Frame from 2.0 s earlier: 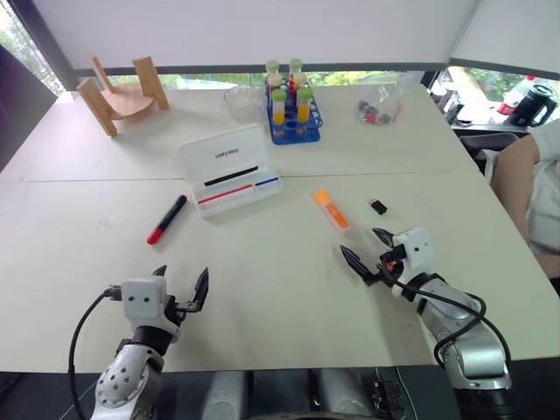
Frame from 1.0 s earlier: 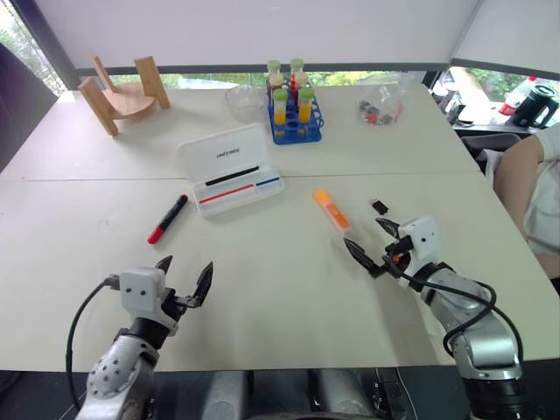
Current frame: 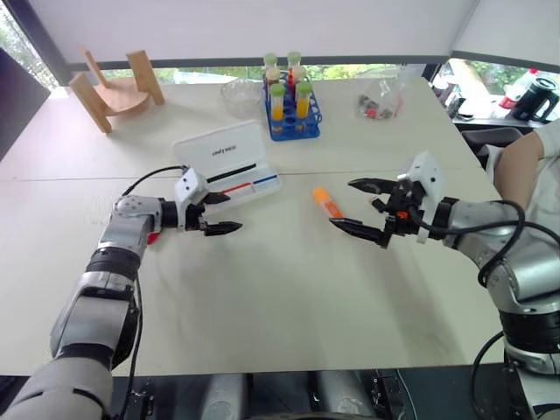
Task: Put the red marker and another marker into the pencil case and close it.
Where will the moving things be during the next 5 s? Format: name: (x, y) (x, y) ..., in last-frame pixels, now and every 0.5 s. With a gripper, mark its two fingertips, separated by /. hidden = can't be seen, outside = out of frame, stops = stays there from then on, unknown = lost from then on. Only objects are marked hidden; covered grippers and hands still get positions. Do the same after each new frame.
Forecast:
white plastic pencil case: (226, 169) (232, 180) (251, 219) (252, 224) (252, 223) (253, 222) (252, 222) (250, 222) (244, 224) stops
red and black marker: (164, 220) (164, 220) (166, 218) (166, 218) (164, 216) (163, 215) (198, 219) (252, 225) (245, 239) stops
left gripper: (231, 198)/(243, 225) (232, 216)/(237, 223) (237, 257)/(239, 265) (232, 255)/(232, 272) (200, 233)/(206, 245) (168, 210)/(181, 217) (201, 212)/(208, 219) (258, 220)/(260, 230) (234, 196)/(239, 230) (186, 219)/(199, 257) (167, 223)/(181, 262)
right gripper: (329, 220)/(347, 183) (328, 214)/(348, 178) (328, 210)/(348, 173) (327, 216)/(344, 177) (331, 235)/(343, 193) (334, 253)/(342, 208) (336, 254)/(343, 207) (338, 248)/(347, 201) (333, 234)/(349, 195) (312, 222)/(332, 199) (313, 231)/(328, 213)

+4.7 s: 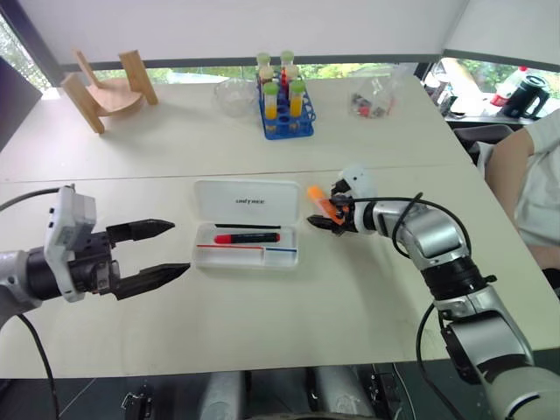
orange highlighter: (327, 207) (324, 227) (262, 246) (222, 253) (224, 255) (223, 256) (221, 256) (222, 256) (226, 255) stops
small black USB drive: hidden (366, 199) (366, 199) (366, 199) hidden hidden (365, 198) (342, 209) (294, 241) (282, 255) (283, 254)
left gripper: (175, 225)/(191, 264) (161, 221)/(174, 261) (159, 224)/(170, 267) (161, 230)/(173, 274) (163, 228)/(175, 273) (176, 223)/(188, 268) (187, 220)/(198, 263) (186, 216)/(197, 259) (185, 220)/(197, 262) (184, 226)/(198, 269) (160, 211)/(178, 243)
right gripper: (306, 219)/(327, 201) (318, 239)/(328, 221) (262, 257)/(267, 237) (221, 263)/(226, 243) (225, 248)/(231, 216) (293, 222)/(310, 197) (355, 204)/(373, 193) (334, 211)/(339, 205) (288, 247)/(288, 239) (274, 272)/(275, 245) (290, 250)/(294, 210)

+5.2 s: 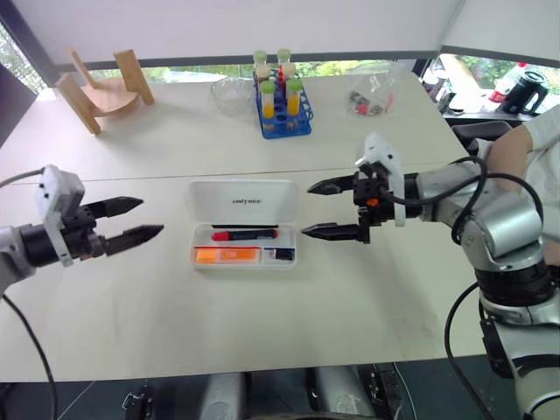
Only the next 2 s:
white plastic pencil case: (244, 225) (248, 223) (239, 235) (246, 244) (244, 245)
left gripper: (143, 201)/(165, 227) (178, 176)/(180, 179) (213, 188)/(214, 192) (228, 239)/(230, 244) (218, 238)/(220, 242)
right gripper: (301, 231)/(307, 191) (309, 223)/(322, 185) (318, 226)/(333, 188) (323, 238)/(334, 199) (329, 257)/(335, 216)

